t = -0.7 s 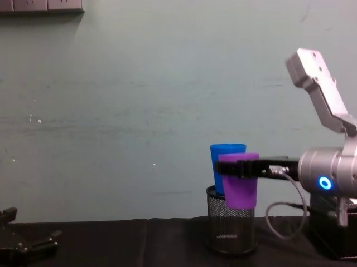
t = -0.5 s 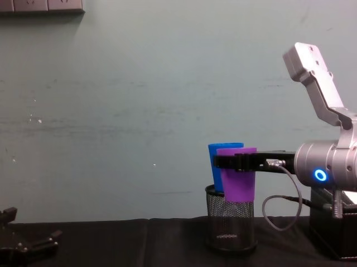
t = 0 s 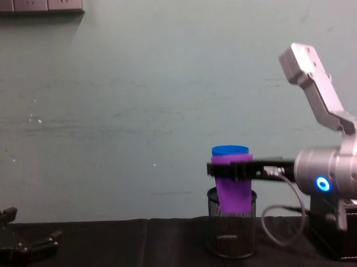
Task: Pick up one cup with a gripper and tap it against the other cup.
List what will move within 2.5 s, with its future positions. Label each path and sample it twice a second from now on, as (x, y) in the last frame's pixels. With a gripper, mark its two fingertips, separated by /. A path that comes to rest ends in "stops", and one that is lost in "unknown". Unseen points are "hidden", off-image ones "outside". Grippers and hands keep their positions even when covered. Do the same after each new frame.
purple plastic cup: (233, 183) (249, 239) (250, 249) (251, 258) stops
right gripper: (209, 170)/(215, 167) (226, 232)/(236, 221) (232, 211)/(257, 202) (238, 191)/(279, 182) (262, 193)/(302, 185) (284, 200)/(320, 191)

